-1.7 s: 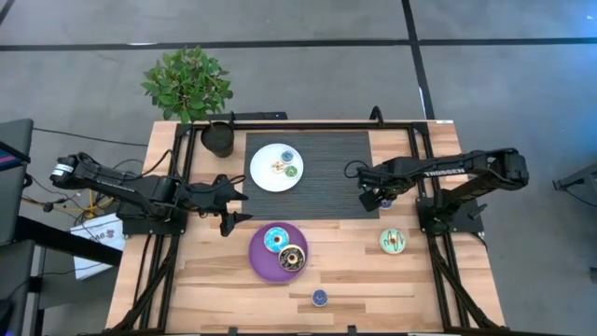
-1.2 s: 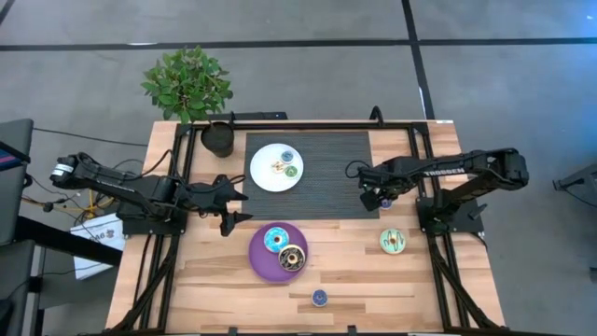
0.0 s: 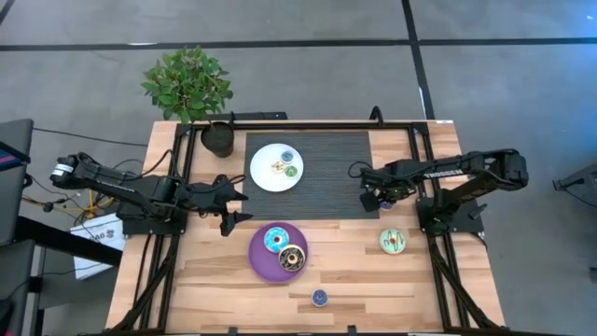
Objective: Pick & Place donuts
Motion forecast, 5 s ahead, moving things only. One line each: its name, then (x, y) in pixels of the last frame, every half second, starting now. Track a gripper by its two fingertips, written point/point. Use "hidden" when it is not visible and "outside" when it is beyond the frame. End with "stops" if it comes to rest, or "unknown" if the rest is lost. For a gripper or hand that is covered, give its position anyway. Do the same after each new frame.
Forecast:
small purple cupcake: (385, 203) (386, 204) (386, 204) (386, 204) (385, 204) (385, 202) (357, 192) (312, 175) (285, 175) (276, 181) (275, 183)
robot's right gripper: (374, 206)/(390, 200) (377, 207)/(393, 201) (377, 207)/(391, 202) (378, 208)/(391, 202) (378, 207)/(389, 203) (379, 207)/(388, 203) (355, 193)/(364, 189) (294, 170)/(299, 164) (271, 185)/(276, 178) (274, 185)/(279, 178) (273, 184)/(281, 174)

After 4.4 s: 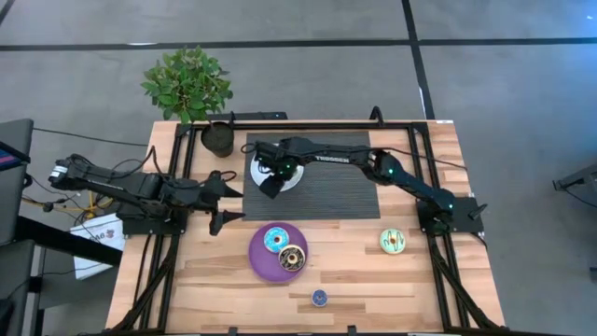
robot's left gripper: (244, 196)/(245, 214) (243, 197)/(245, 215) (243, 197)/(245, 215) (243, 199)/(244, 217) (243, 199)/(244, 217) (245, 202)/(246, 221) (270, 222)/(270, 244) (314, 255)/(309, 277) (325, 266)/(315, 284) (327, 281)/(318, 301) (331, 293)/(321, 312)
robot's right gripper: (274, 185)/(280, 179) (272, 183)/(280, 174) (274, 178)/(283, 168) (292, 178)/(300, 166) (297, 191)/(299, 186) (297, 223)/(297, 223) (356, 239)/(356, 239) (378, 247)/(378, 247) stops

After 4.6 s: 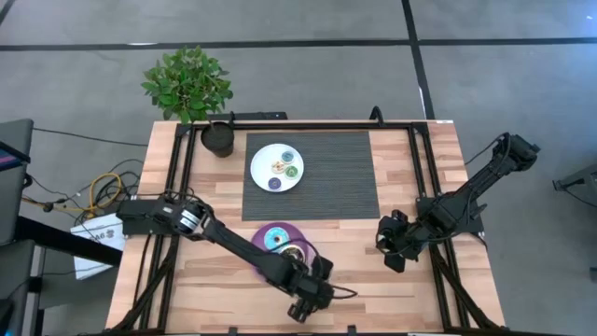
robot's left gripper: (328, 285)/(319, 304) (331, 293)/(321, 312) (332, 295)/(324, 314) (326, 291)/(318, 310) (323, 294)/(318, 307) (325, 280)/(321, 292) (333, 220)/(330, 232) (290, 175)/(289, 185) (261, 166)/(263, 175) (263, 163)/(265, 172) (264, 161)/(267, 173)
robot's right gripper: (377, 246)/(377, 246) (377, 247)/(377, 247) (377, 247)/(377, 247) (377, 247)/(377, 247) (377, 247)/(377, 247) (377, 247)/(377, 247) (376, 247)/(376, 247) (373, 239)/(373, 239) (364, 225)/(364, 225) (353, 213)/(353, 213) (352, 209)/(352, 209)

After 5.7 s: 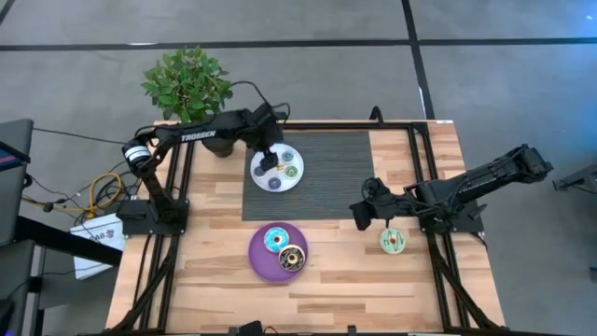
robot's left gripper: (273, 147)/(277, 161) (297, 176)/(299, 190) (315, 215)/(313, 234) (303, 226)/(302, 246) (271, 229)/(266, 249) (245, 208)/(239, 227) (235, 198)/(231, 217) stops
robot's right gripper: (351, 207)/(351, 207) (351, 207)/(351, 207) (350, 207)/(350, 207) (351, 212)/(351, 212) (365, 207)/(365, 207) (365, 208)/(365, 208) (365, 218)/(365, 218) (390, 218)/(391, 217) (394, 232)/(401, 222) (394, 237)/(401, 224) (389, 238)/(395, 226)

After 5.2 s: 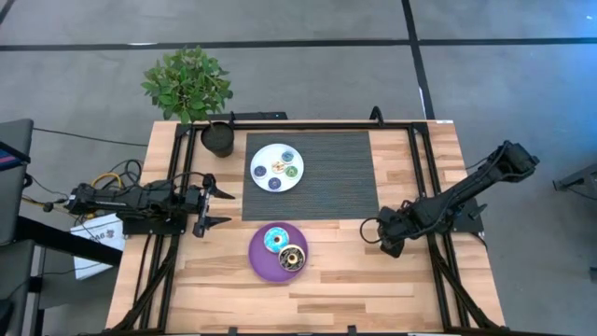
mint green donut: hidden (377, 237) (329, 238) (282, 239) (264, 250) (264, 255) (264, 256) (267, 258) stops
robot's right gripper: (388, 238)/(394, 227) (376, 236)/(379, 230) (327, 222)/(329, 215) (277, 228)/(279, 221) (263, 248)/(266, 241) (266, 252)/(267, 245) (263, 252)/(265, 245) (265, 255)/(267, 248) (268, 260)/(270, 246) (269, 258)/(272, 242) (271, 243)/(274, 229)

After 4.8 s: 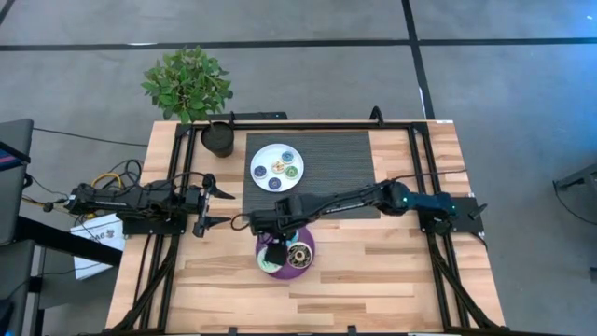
robot's right gripper: (274, 250)/(278, 235) (270, 229)/(270, 228) (283, 227)/(283, 227) (336, 205)/(336, 205) (360, 196)/(360, 196) (374, 201)/(374, 201) stops

